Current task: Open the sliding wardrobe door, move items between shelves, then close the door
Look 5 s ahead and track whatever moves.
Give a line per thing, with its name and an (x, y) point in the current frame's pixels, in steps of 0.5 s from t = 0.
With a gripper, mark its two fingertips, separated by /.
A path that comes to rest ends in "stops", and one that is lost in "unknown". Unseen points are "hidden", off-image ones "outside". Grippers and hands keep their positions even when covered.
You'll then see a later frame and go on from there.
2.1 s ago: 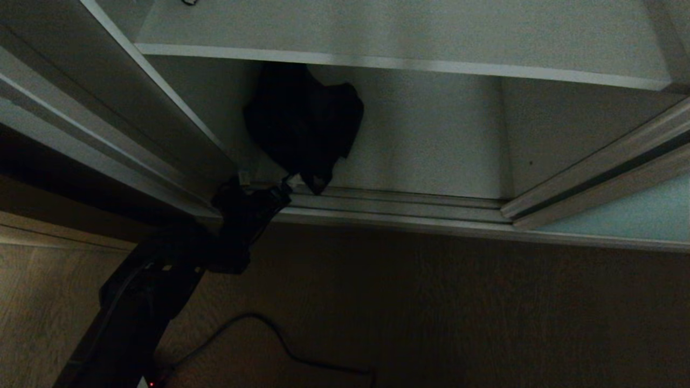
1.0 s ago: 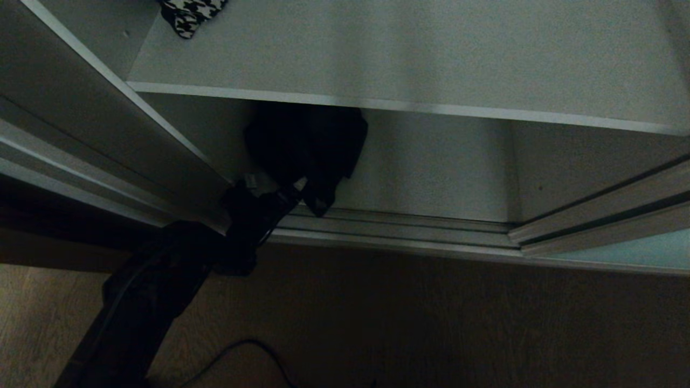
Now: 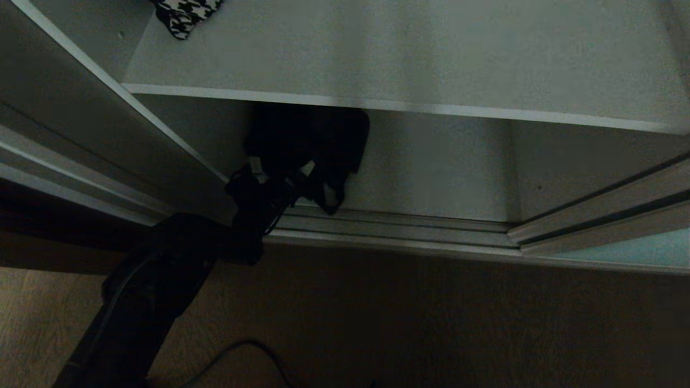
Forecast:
left gripper: (315, 161)/(299, 162) (316, 174)/(299, 174) (310, 183)/(295, 182) (309, 176)/(294, 175) (307, 168)/(293, 168) (314, 164)/(298, 164) (327, 164)/(308, 163) (322, 156)/(305, 156) (318, 148)/(301, 150) (314, 141)/(298, 144) (318, 152)/(302, 153)

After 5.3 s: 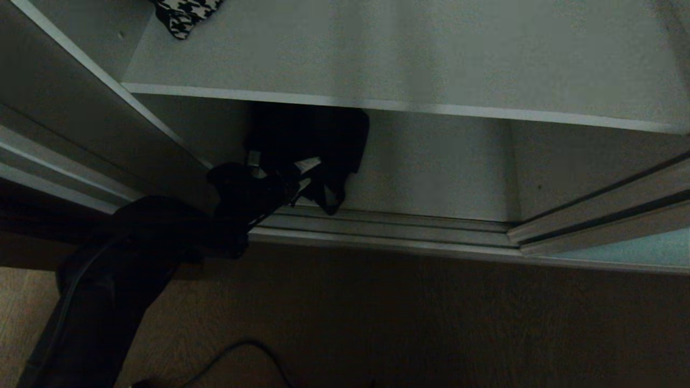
left gripper: (321, 160)/(305, 160) (318, 172)/(303, 170) (320, 172)/(305, 171) (325, 173)/(309, 172) (330, 174)/(313, 173) (331, 174)/(315, 174) (331, 174)/(315, 174) (331, 175)/(315, 174) (329, 177)/(314, 176) (323, 181)/(313, 179) (320, 180)/(315, 179)

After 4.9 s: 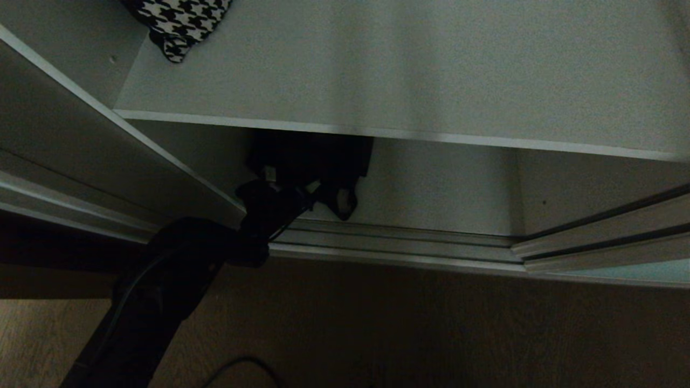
black sling bag: (313, 155) (314, 153) (319, 154) (327, 168) (329, 182) stops
left gripper: (320, 182)/(315, 181) (320, 175)/(316, 175) (324, 177)/(321, 178) (335, 192)/(331, 193) (344, 201)/(339, 201) (342, 198)/(338, 198) (340, 195)/(337, 196) (339, 190)/(335, 191) (338, 202)/(335, 203) (339, 216)/(335, 217) (334, 216)/(331, 217)

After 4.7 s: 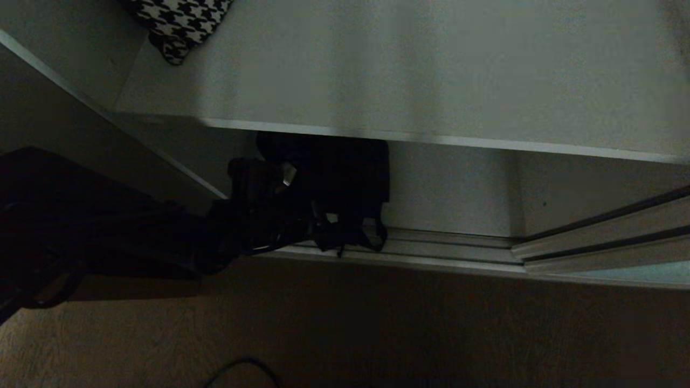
black sling bag: (329, 182) (329, 182) (333, 183) (335, 185) (339, 189) (342, 191) (342, 192) (339, 193) (336, 192) (335, 189) (330, 184)
left gripper: (339, 216)/(335, 217) (330, 217)/(327, 218) (341, 219)/(338, 220) (345, 221)/(342, 222) (342, 224)/(339, 226) (327, 222)/(324, 225) (305, 208)/(303, 214) (293, 192)/(293, 198) (283, 178)/(283, 184) stops

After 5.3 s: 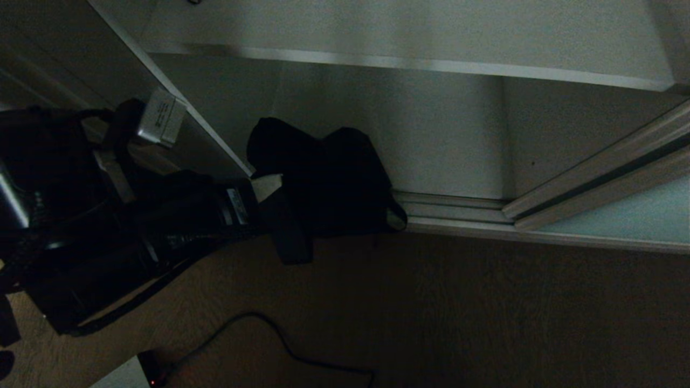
black sling bag: (326, 181) (320, 181) (297, 194) (272, 207) (248, 221) (236, 216) (224, 211) (218, 212) (211, 213) (205, 234) (199, 259)
left gripper: (282, 176)/(282, 182) (270, 155)/(270, 164) (214, 117)/(214, 127) (154, 77)/(155, 89) (95, 37)/(96, 51) (51, 49)/(52, 63) (8, 61)/(9, 75) outside outside outside outside

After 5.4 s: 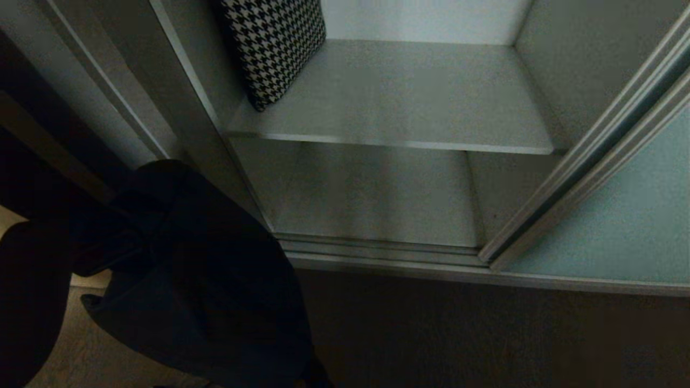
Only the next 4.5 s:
black sling bag: (194, 278) (178, 275) (162, 272) (145, 274) (146, 258) (225, 178) (237, 184) (248, 190) (263, 207) (275, 232)

